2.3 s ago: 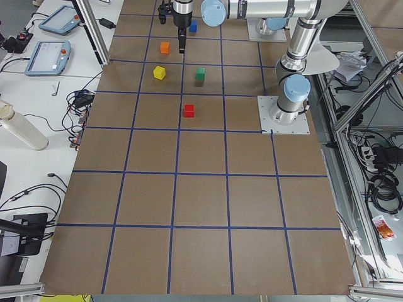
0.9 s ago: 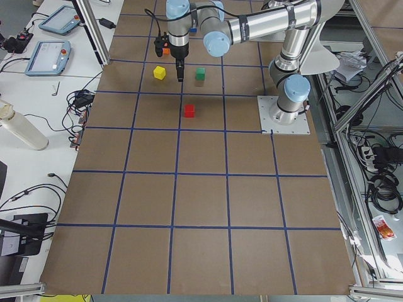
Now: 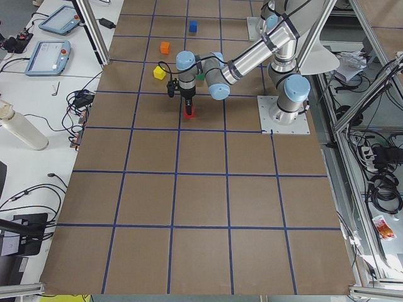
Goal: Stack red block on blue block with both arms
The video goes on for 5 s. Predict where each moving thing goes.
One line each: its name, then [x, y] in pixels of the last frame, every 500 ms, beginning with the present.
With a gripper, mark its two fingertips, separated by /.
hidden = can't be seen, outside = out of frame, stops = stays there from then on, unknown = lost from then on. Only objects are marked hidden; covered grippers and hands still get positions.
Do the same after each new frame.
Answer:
red block: [189, 111] [186, 107] [184, 102] [184, 84] [185, 67] [185, 56] stops
robot's left gripper: [189, 115]/[189, 102] [192, 116]/[191, 108] [186, 104]/[186, 97] [182, 76]/[183, 69] [186, 63]/[186, 56] [187, 60]/[187, 54] [185, 59]/[186, 53] [188, 61]/[189, 54] [185, 54]/[186, 45] [173, 48]/[174, 38] [175, 52]/[175, 40]
robot's right gripper: outside outside outside outside outside outside outside outside outside [191, 11]/[194, 3] [188, 39]/[192, 31]

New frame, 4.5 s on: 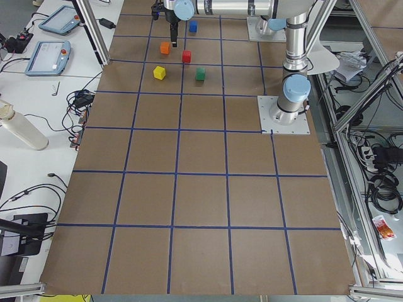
red block: [186, 57] [186, 57] [186, 57] [186, 57] [186, 57] [186, 57] [186, 57] [187, 49] [187, 39] [189, 26] [191, 19]
robot's left gripper: [174, 48]/[175, 38] [175, 52]/[175, 40] [177, 54]/[176, 42] [180, 55]/[178, 43] [181, 55]/[180, 43] [181, 56]/[180, 45] stops
robot's right gripper: [191, 10]/[194, 2] [188, 38]/[192, 29] [187, 54]/[191, 45] [188, 56]/[192, 47] [189, 57]/[193, 48] [187, 60]/[191, 52] [187, 62]/[190, 54] [187, 61]/[189, 55] [187, 48]/[188, 43] [188, 31]/[190, 25] [188, 24]/[189, 18]

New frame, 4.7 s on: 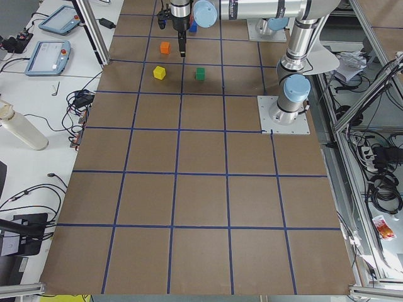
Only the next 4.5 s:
robot's right gripper: [188, 26]/[189, 21] [188, 23]/[189, 17] [191, 21]/[191, 16] [191, 23]/[192, 18] [192, 24]/[193, 19] [193, 25]/[194, 16] [190, 16]/[191, 6] outside [190, 2]/outside outside

